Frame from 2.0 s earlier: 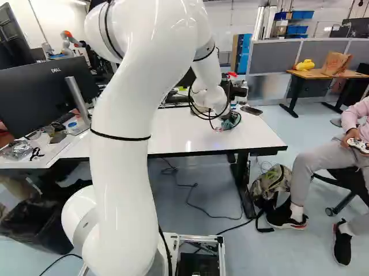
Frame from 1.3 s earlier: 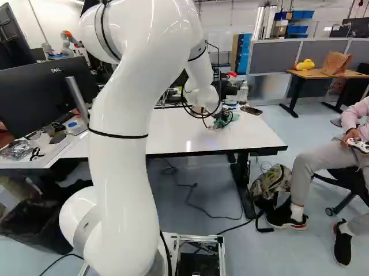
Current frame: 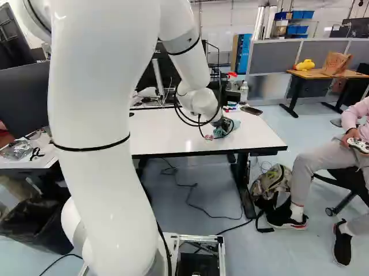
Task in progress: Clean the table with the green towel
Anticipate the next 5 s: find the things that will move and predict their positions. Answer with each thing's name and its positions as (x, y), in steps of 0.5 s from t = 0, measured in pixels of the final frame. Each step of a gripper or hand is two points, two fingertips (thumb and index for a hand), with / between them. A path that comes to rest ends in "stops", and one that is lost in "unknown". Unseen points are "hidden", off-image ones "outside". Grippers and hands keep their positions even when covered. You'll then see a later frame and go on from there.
green towel: (226, 128) (220, 122) (212, 121) (203, 122) (198, 123) (196, 124) (194, 124) (198, 119) (205, 112) (212, 109) (216, 109)
robot's right gripper: (224, 131)/(228, 132) (220, 125)/(224, 125) (211, 121)/(215, 122) (203, 122)/(206, 123) (195, 125)/(198, 126) (191, 127)/(195, 128) (191, 127)/(195, 128) (197, 120)/(201, 120) (205, 112)/(209, 112) (213, 109)/(216, 109) (216, 110)/(219, 111)

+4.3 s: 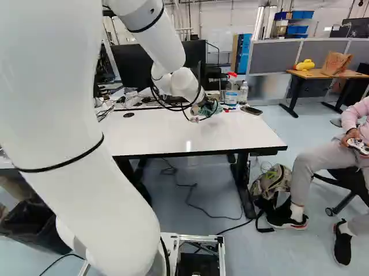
green towel: (210, 109) (214, 109) (216, 112) (216, 117) (216, 120) (216, 120) (215, 121) (215, 124) (218, 124) (218, 120) (216, 118)
robot's right gripper: (210, 110)/(213, 111) (215, 109)/(219, 110) (215, 114)/(219, 114) (215, 119)/(219, 120) (215, 123)/(218, 124) (215, 123)/(218, 124) (214, 125)/(217, 125) (214, 129)/(217, 129) (219, 126)/(223, 127) (219, 122)/(222, 123) (213, 121)/(217, 121)

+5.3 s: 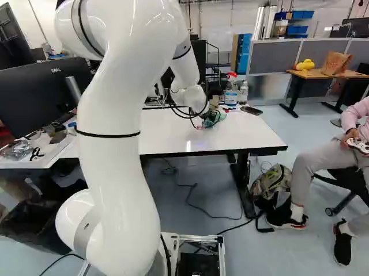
green towel: (213, 119) (214, 123) (218, 122) (219, 119) (217, 118) (213, 116) (209, 116) (205, 118) (205, 122) (206, 126) (205, 128)
robot's right gripper: (211, 123)/(215, 123) (213, 126)/(216, 127) (221, 126)/(224, 127) (220, 122)/(224, 123) (214, 120)/(218, 121) (213, 118)/(216, 118) (206, 115)/(210, 116) (205, 119)/(208, 119) (205, 123)/(208, 124) (205, 128)/(208, 129) (205, 129)/(208, 129)

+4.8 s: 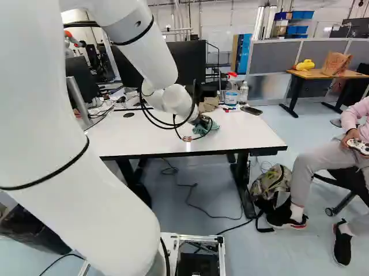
green towel: (206, 128) (202, 124) (195, 119) (185, 120) (177, 122) (176, 129) (176, 137) stops
robot's right gripper: (205, 129)/(208, 129) (203, 125)/(207, 126) (194, 119)/(198, 120) (185, 120)/(189, 120) (176, 123)/(180, 123) (172, 122)/(185, 123) (165, 122)/(190, 122) (165, 122)/(190, 122) (162, 121)/(186, 121) (156, 122)/(181, 122) (157, 123)/(181, 122)

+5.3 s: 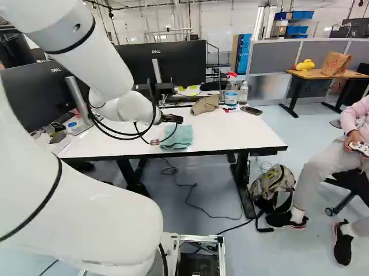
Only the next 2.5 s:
human hand on the left: (355, 144)/(352, 151) (368, 156)/(366, 161) outside outside outside outside
robot's right gripper: (157, 124)/(181, 123) (157, 126)/(182, 125) (158, 129)/(183, 128) (158, 131)/(183, 131) stops

